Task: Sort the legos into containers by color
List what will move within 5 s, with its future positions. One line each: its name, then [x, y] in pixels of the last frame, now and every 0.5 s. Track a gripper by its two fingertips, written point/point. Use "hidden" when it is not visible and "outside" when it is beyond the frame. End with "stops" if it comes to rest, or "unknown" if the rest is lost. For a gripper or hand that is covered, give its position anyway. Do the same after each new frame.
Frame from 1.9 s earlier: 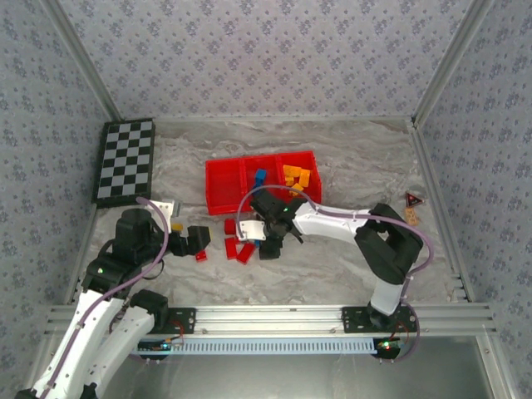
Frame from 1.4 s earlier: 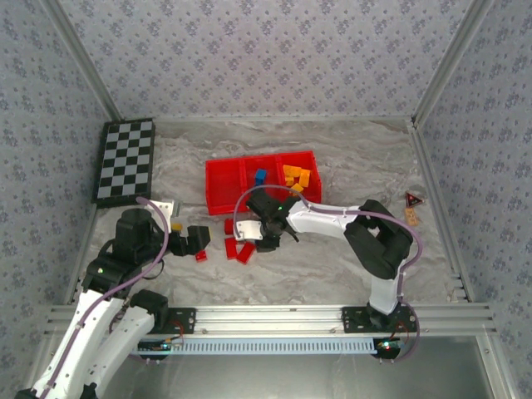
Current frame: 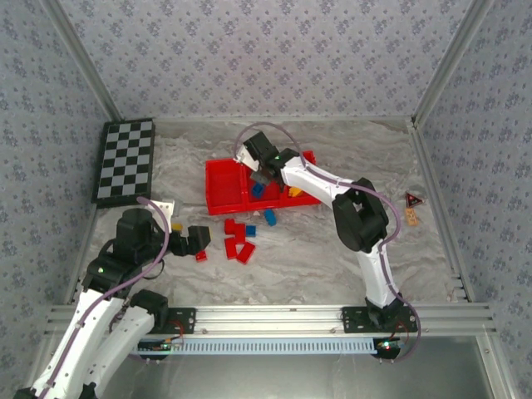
long blue lego brick: [270, 217] [270, 217] [270, 217] [270, 217] [270, 217] hidden hidden hidden hidden hidden [271, 177]
robot's right gripper: [262, 173]/[268, 162] [265, 172]/[281, 155] [275, 196]/[303, 189] [266, 219]/[288, 212] [264, 217]/[278, 211] [267, 220]/[273, 216] [264, 208]/[268, 206] [261, 170]/[269, 167] [263, 177]/[278, 172] [264, 191]/[284, 189] [248, 221]/[266, 219]

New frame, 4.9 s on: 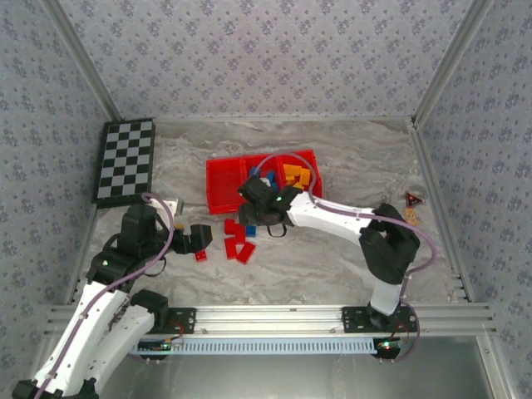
blue lego brick: [250, 230] hidden hidden hidden hidden hidden hidden [262, 181] stops
robot's left gripper: [184, 228]/[210, 229] [183, 228]/[209, 229] [183, 228]/[209, 229] [183, 228]/[209, 229] [183, 228]/[209, 229] [183, 228]/[209, 229] [183, 228]/[209, 229] [182, 232]/[209, 232] [177, 261]/[205, 250] [175, 261]/[204, 251] [186, 256]/[208, 250]
robot's right gripper: [247, 216]/[266, 214] [249, 228]/[263, 227] [252, 227]/[261, 226] [268, 224]/[276, 223] [263, 212]/[271, 211] [260, 172]/[268, 171] [259, 168]/[271, 167] [262, 171]/[290, 166] [333, 173]/[365, 174] [341, 192]/[372, 195] [352, 216]/[381, 222]

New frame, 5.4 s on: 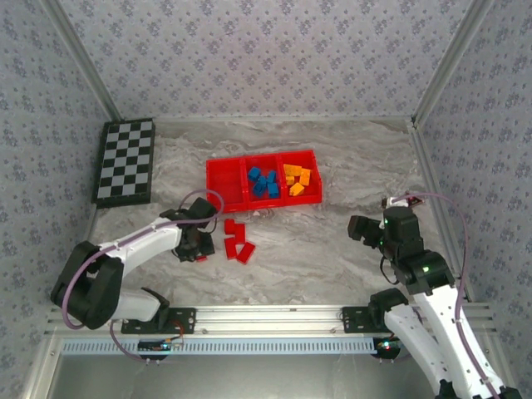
small red lego brick: [200, 255] [202, 254] hidden hidden hidden hidden hidden [226, 179] stops
robot's left gripper: [191, 254]/[206, 250] [196, 250]/[204, 247] [194, 242]/[201, 239] [207, 195]/[215, 193] [221, 176]/[228, 175] [215, 174]/[235, 172] [215, 195]/[245, 197] [229, 239]/[253, 249] [241, 248]/[258, 258] [239, 247]/[253, 255] [240, 250]/[250, 255]
robot's right gripper: [355, 220]/[384, 227] [355, 221]/[384, 226] [354, 223]/[385, 228] [350, 226]/[381, 229] [345, 228]/[376, 229] stops

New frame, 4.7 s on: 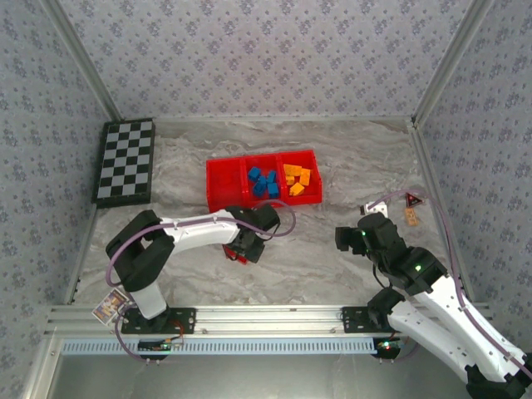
long red lego brick: [245, 253] [245, 253] [240, 240] hidden hidden hidden hidden [224, 185] stops
robot's left gripper: [239, 247]/[252, 254] [241, 250]/[250, 255] [237, 236]/[246, 238] [216, 174]/[225, 172] [222, 181]/[233, 179] [216, 180]/[234, 177] [207, 213]/[237, 211] [203, 247]/[230, 240] [215, 248]/[240, 243] [219, 250]/[235, 247] [217, 250]/[226, 248]

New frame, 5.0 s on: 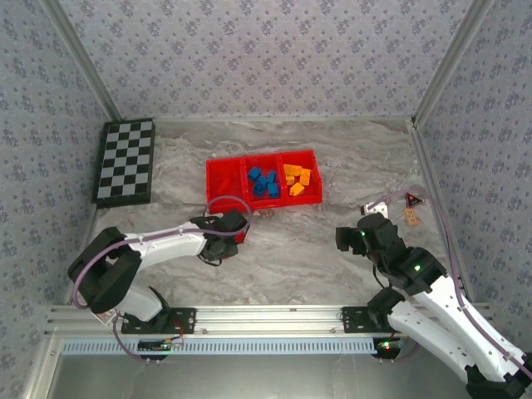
robot's left gripper: [217, 250]/[226, 248] [205, 210]/[215, 208] [216, 181]/[226, 180] [222, 188]/[236, 186] [208, 184]/[230, 180] [211, 241]/[240, 236] [227, 245]/[249, 241] [233, 241]/[246, 238] [238, 237]/[247, 236] [219, 198]/[229, 196] [219, 179]/[228, 177]

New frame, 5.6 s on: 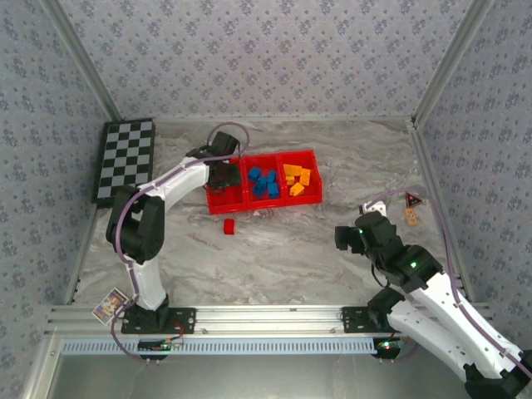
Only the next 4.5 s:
robot's left gripper: [223, 183]/[234, 180] [216, 176]/[236, 172] [201, 203]/[231, 201] [207, 232]/[234, 233] [214, 235]/[234, 235] [219, 230]/[232, 230] [218, 227]/[228, 226] [217, 196]/[227, 195] [222, 180]/[232, 179] [210, 178]/[235, 173]

